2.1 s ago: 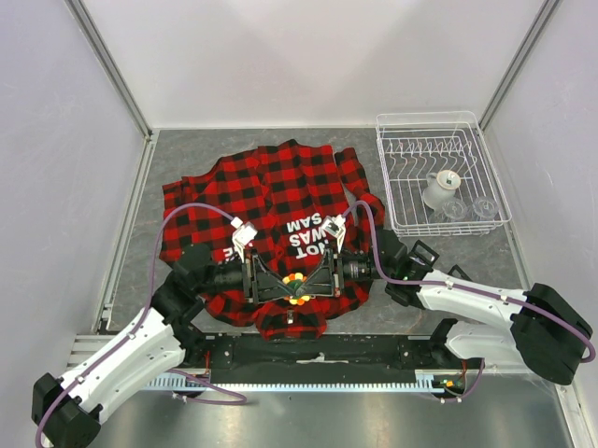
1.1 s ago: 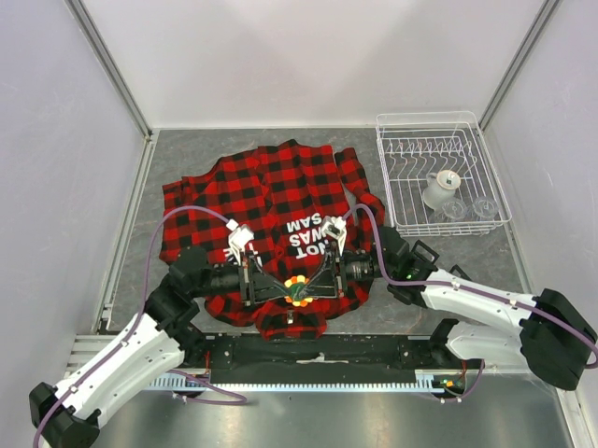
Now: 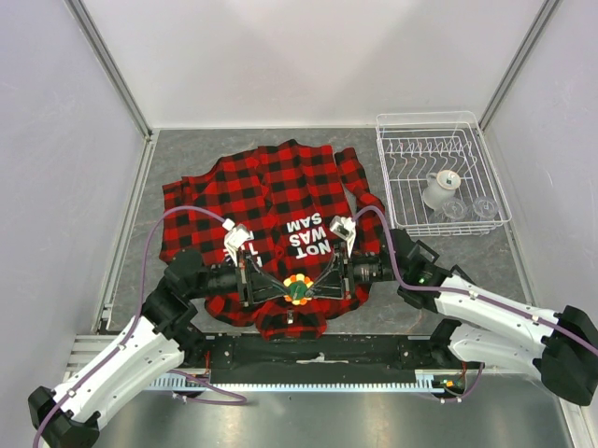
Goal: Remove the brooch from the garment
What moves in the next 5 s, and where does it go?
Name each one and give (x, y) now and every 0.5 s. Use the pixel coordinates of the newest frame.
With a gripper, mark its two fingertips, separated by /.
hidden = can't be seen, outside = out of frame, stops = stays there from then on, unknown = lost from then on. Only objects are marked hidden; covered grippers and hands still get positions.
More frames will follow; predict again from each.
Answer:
orange and yellow flower brooch: (298, 289) (319, 269) hidden hidden (441, 282) (446, 284) (450, 287) (450, 287) (445, 289) stops
robot's left gripper: (290, 289)/(290, 289) (278, 269)/(289, 280) (273, 259)/(287, 272) (270, 257)/(283, 275) (265, 258)/(278, 278) (264, 262)/(276, 283) (264, 264)/(275, 286) (264, 265)/(275, 287) (265, 265)/(276, 286) (262, 259)/(276, 279) (232, 238)/(250, 257)
robot's right gripper: (306, 292)/(306, 292) (328, 274)/(328, 274) (397, 269)/(397, 269) (434, 281)/(434, 281) (441, 286)/(441, 286) (445, 289)/(445, 289) (449, 292)/(449, 292) (446, 290)/(450, 290) (434, 290)/(449, 291) (406, 276)/(432, 278) (384, 207)/(420, 208)

